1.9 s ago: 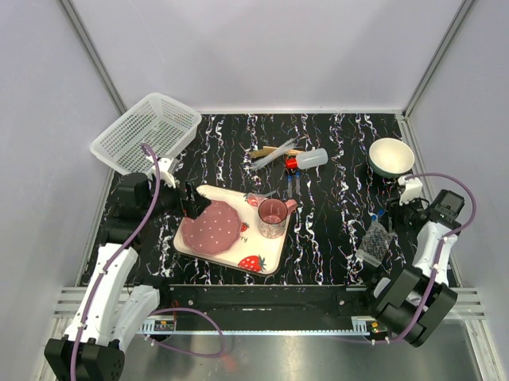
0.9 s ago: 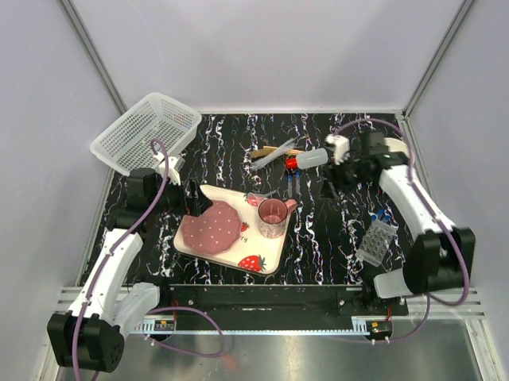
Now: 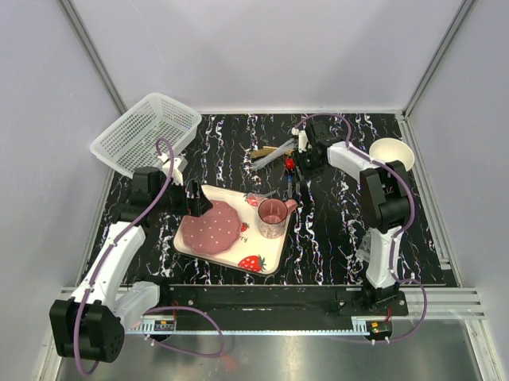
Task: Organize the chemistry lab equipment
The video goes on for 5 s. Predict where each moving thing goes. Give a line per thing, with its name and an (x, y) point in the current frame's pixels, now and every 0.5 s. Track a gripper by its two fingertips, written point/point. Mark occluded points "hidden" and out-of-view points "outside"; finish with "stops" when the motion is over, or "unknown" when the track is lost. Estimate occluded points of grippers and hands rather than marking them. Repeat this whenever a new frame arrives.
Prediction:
blue-capped test tube: (297, 184) (307, 187) (314, 186) (322, 174) (320, 179) (314, 185) (307, 192) (309, 200) (311, 207) hidden hidden
robot's left gripper: (190, 202)/(212, 205) (190, 202)/(212, 205) (203, 201)/(220, 200) (277, 196)/(280, 196) (323, 193)/(328, 192) (331, 196)/(331, 196) (313, 208)/(314, 209) (314, 222)/(315, 223) (315, 222)/(316, 223) (271, 190)/(287, 210) (199, 192)/(225, 206)
robot's right gripper: (297, 181)/(305, 179) (303, 183)/(306, 182) (319, 188)/(321, 188) (319, 172)/(320, 172) (317, 181)/(317, 181) (320, 184)/(320, 184) (318, 199)/(325, 188) (311, 199)/(314, 194) (310, 202)/(310, 201) (329, 191)/(330, 190) (371, 208)/(373, 207)

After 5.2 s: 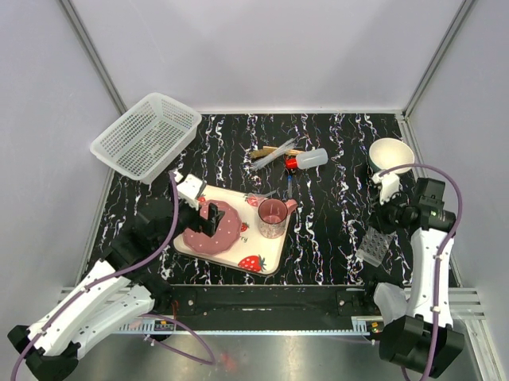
robot's right gripper: (369, 221)/(371, 220) (369, 219)/(370, 218) (369, 220)/(370, 218) (369, 222)/(373, 220) (369, 226)/(374, 223) (370, 216)/(381, 207) (366, 225)/(375, 219) (365, 223)/(372, 219) (369, 223)/(375, 219) (368, 223)/(372, 220) (369, 224)/(371, 222)

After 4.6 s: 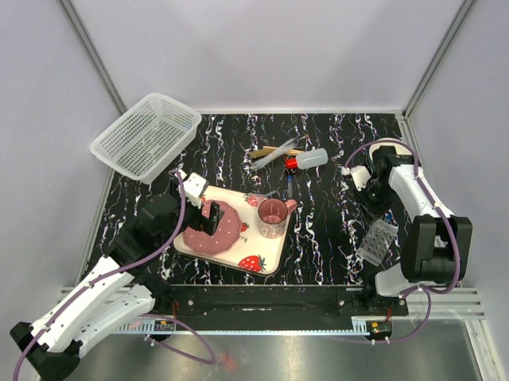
blue-capped test tube: (374, 219) hidden hidden hidden hidden (371, 233) (371, 233) hidden hidden hidden hidden
robot's right gripper: (368, 223)/(372, 221) (369, 224)/(371, 223) (370, 225)/(371, 224) (368, 228)/(369, 227) (369, 232)/(371, 229) (367, 227)/(377, 220) (338, 199)/(349, 193) (298, 183)/(312, 180) (291, 183)/(301, 179) (292, 184)/(301, 180) (284, 187)/(293, 183)

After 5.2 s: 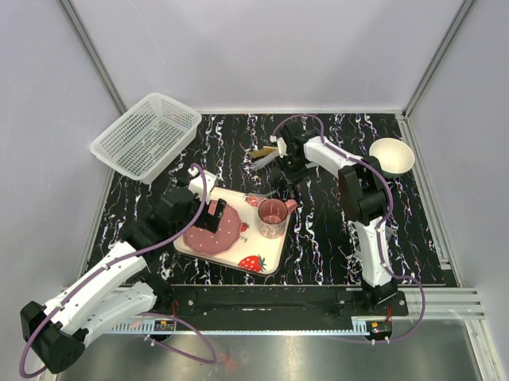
blue-capped test tube: (290, 187) (299, 188) (317, 170) (317, 171) (319, 173) (305, 186) (305, 211) (305, 214) (305, 217) (343, 201) hidden
robot's left gripper: (197, 199)/(222, 212) (201, 201)/(226, 214) (251, 193)/(266, 201) (310, 180)/(321, 182) (326, 183)/(328, 183) (308, 200)/(310, 201) (303, 225)/(304, 228) (304, 229)/(305, 231) (303, 226)/(306, 231) (233, 174)/(253, 193) (213, 189)/(236, 208)
robot's right gripper: (288, 187)/(294, 185) (297, 190)/(299, 189) (315, 170)/(316, 170) (315, 171)/(316, 171) (317, 174)/(317, 173) (320, 200)/(328, 184) (308, 217)/(309, 201) (305, 215)/(306, 210) (306, 215)/(306, 213) (345, 195)/(346, 194) (381, 216)/(383, 215)

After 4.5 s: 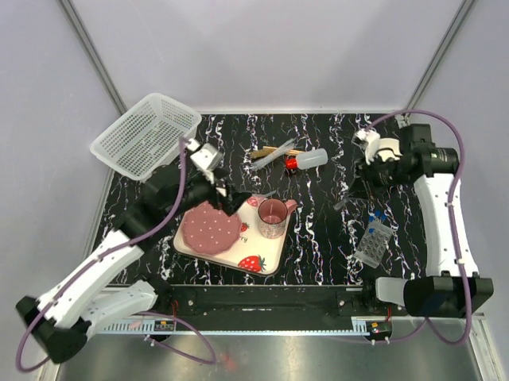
blue-capped test tube: (344, 201) hidden hidden hidden hidden (381, 223) stops
robot's left gripper: (232, 174)/(252, 193) (213, 189)/(235, 208) (212, 190)/(234, 208) (212, 189)/(234, 208) (212, 189)/(234, 208) (212, 189)/(234, 208) (207, 189)/(229, 204) (223, 181)/(244, 190) (242, 166)/(261, 172) (250, 163)/(266, 167) (258, 156)/(271, 161)
robot's right gripper: (346, 195)/(347, 194) (381, 216)/(384, 216) (384, 219)/(386, 218) (380, 222)/(382, 222) (377, 224)/(383, 223) (377, 221)/(387, 219) (368, 206)/(386, 203) (349, 196)/(367, 190) (345, 202)/(365, 191) stops

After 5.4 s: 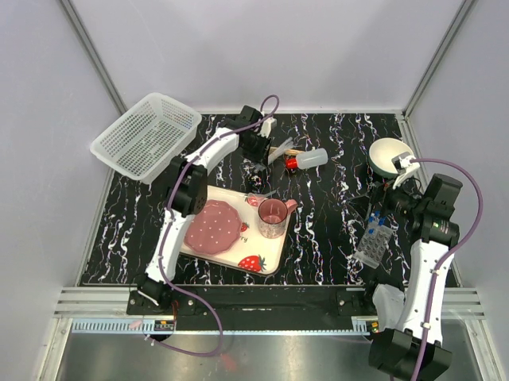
bundle of clear plastic pipettes: (274, 155) (270, 150) hidden (146, 161) hidden (143, 154) stops
wash bottle with red cap: (307, 160) (307, 160) (307, 160) (307, 160) (307, 160) (307, 160) (307, 160) (307, 160) (306, 166) (301, 172) (305, 182)
robot's left gripper: (260, 163)/(266, 165) (261, 162)/(261, 163) (207, 133)/(207, 133) (149, 147)/(156, 146) (129, 139)/(158, 131) (155, 178)/(179, 172) (168, 198)/(192, 195) (168, 201)/(192, 199) (184, 199)/(205, 200) (225, 185)/(236, 185) (285, 177)/(300, 170)
robot's right gripper: (349, 199)/(368, 190) (349, 199)/(369, 190) (349, 199)/(369, 189) (349, 199)/(369, 189) (349, 201)/(369, 190) (340, 185)/(354, 165) (327, 176)/(327, 152) (317, 167)/(315, 145) (315, 171)/(315, 162) (303, 171)/(308, 164) (306, 199)/(309, 192)

